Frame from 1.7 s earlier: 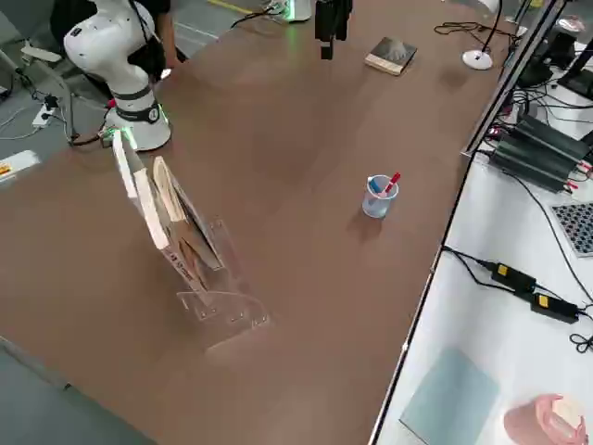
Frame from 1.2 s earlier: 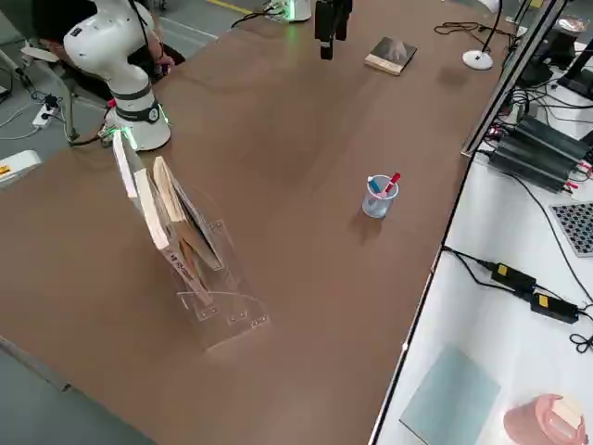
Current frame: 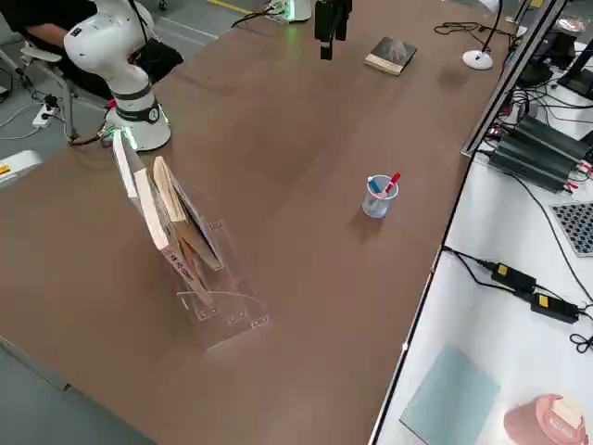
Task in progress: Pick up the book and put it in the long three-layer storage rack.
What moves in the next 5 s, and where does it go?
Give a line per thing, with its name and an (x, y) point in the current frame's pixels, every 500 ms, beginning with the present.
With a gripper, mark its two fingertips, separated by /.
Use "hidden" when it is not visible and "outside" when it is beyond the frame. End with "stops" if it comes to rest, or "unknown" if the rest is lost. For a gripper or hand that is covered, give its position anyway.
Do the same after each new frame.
right gripper: outside outside outside (411, 8)/(420, 12) (406, 20)/(414, 25) (402, 28)/(410, 34) (401, 30)/(409, 37) (401, 33)/(409, 40) (401, 36)/(409, 42) stops

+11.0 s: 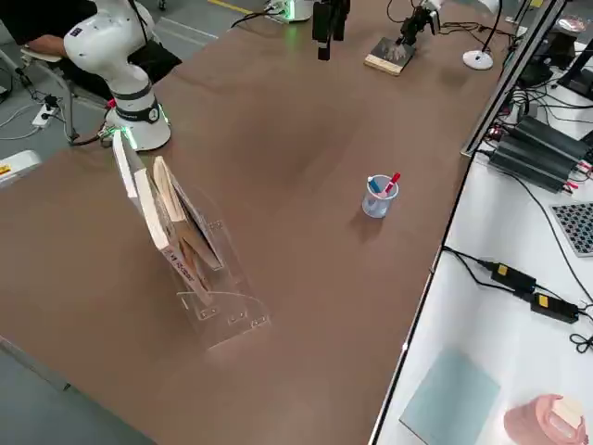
dark-covered paperback book: (390, 56) (390, 56) (389, 56) (390, 55) (390, 51) (392, 44) (396, 38) (400, 32) (403, 31) (405, 34) (399, 38)
left gripper: (323, 58)/(338, 39) (323, 58)/(338, 39) (323, 58)/(337, 39) (323, 58)/(337, 39) (323, 59)/(337, 40) (322, 60)/(337, 41) (320, 61)/(335, 40) (319, 62)/(333, 39) (315, 65)/(328, 41) (310, 70)/(320, 45) (306, 75)/(313, 50)
right gripper: (397, 44)/(402, 48) (397, 43)/(402, 48) (397, 43)/(401, 48) (398, 39)/(402, 45) (400, 34)/(405, 40) (403, 28)/(408, 33) (407, 22)/(411, 28) (411, 17)/(415, 23) (413, 16)/(418, 21) (415, 18)/(419, 23) (409, 21)/(413, 27)

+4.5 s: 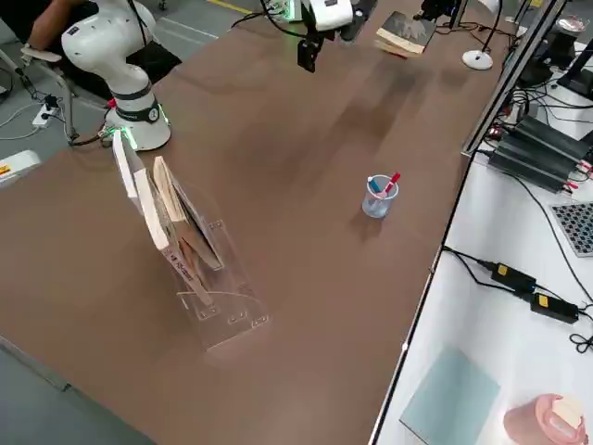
dark-covered paperback book: (405, 34) (399, 38) (391, 42) (379, 48) (368, 54) (356, 65) (350, 70) (345, 72) (340, 75) (343, 71) (341, 69)
left gripper: (310, 70)/(320, 45) (306, 75)/(313, 50) (304, 78)/(311, 52) (306, 79)/(314, 51) (309, 80)/(317, 50) (309, 92)/(316, 64) (308, 97)/(315, 70) (307, 101)/(313, 75) (306, 105)/(311, 79) (309, 106)/(314, 81) (309, 107)/(315, 82)
right gripper: (415, 18)/(419, 23) (409, 21)/(413, 27) (401, 24)/(405, 31) (390, 29)/(394, 36) (379, 34)/(383, 41) (368, 43)/(372, 49) (361, 46)/(365, 53) (355, 49)/(359, 55) (349, 51)/(353, 57) (352, 47)/(355, 54) (351, 45)/(354, 51)

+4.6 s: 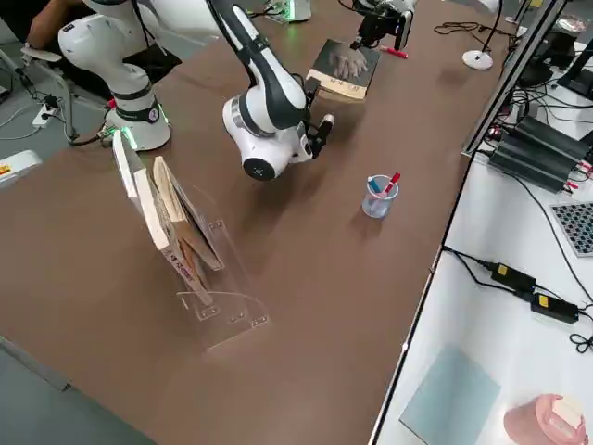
dark-covered paperback book: (344, 70) (340, 69) (342, 69) (342, 68) (342, 68) (343, 68) (343, 68) (343, 68) (343, 69) (338, 83) (327, 100)
left gripper: (309, 107)/(315, 82) (309, 108)/(315, 83) (309, 105)/(315, 79) (313, 101)/(318, 75) (317, 96)/(322, 70) (322, 92)/(325, 66) (328, 82)/(331, 67) (329, 80)/(332, 68) (330, 80)/(332, 70) (325, 91)/(328, 83) (315, 105)/(320, 97)

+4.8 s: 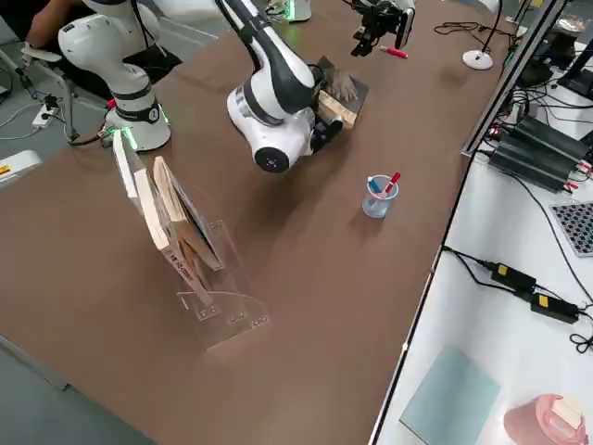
dark-covered paperback book: (335, 92) (315, 113) (296, 135) (273, 154) (256, 168) (238, 183) (221, 197) (215, 204) (210, 210) (207, 214) (208, 217)
left gripper: (322, 98)/(326, 90) (305, 115)/(310, 108) (286, 131)/(293, 126) (263, 149)/(271, 145) (246, 163)/(254, 158) (229, 176)/(237, 172) (212, 189)/(221, 185) (208, 196)/(216, 193) (203, 203)/(211, 199) (199, 208)/(207, 204) (201, 210)/(209, 207)
right gripper: (356, 37)/(354, 54) (369, 40)/(369, 57) (380, 42)/(382, 60) (384, 42)/(390, 58) (395, 32)/(404, 44) (406, 23)/(417, 30) (418, 14)/(431, 16) outside outside outside outside

